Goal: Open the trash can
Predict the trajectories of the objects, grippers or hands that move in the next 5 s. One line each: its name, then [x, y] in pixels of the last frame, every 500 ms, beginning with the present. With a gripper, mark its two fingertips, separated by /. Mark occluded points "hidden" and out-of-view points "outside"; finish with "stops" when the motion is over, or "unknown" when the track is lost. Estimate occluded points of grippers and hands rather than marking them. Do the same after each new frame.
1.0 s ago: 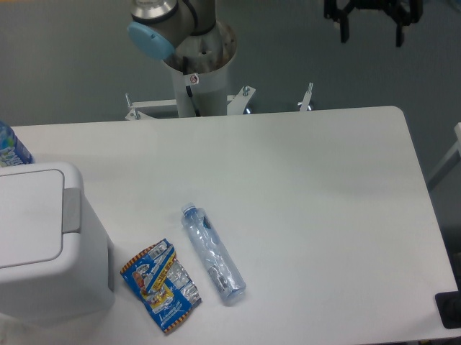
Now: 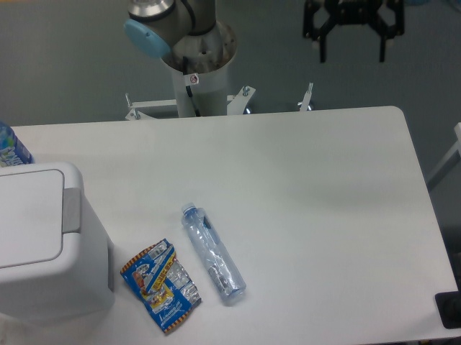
gripper: [365, 67]/[311, 68] [312, 110]/[258, 111] [246, 169]/[189, 175] [190, 201]/[132, 205] [160, 215]/[100, 218] [129, 222]/[68, 224] [123, 227]/[63, 228] stops

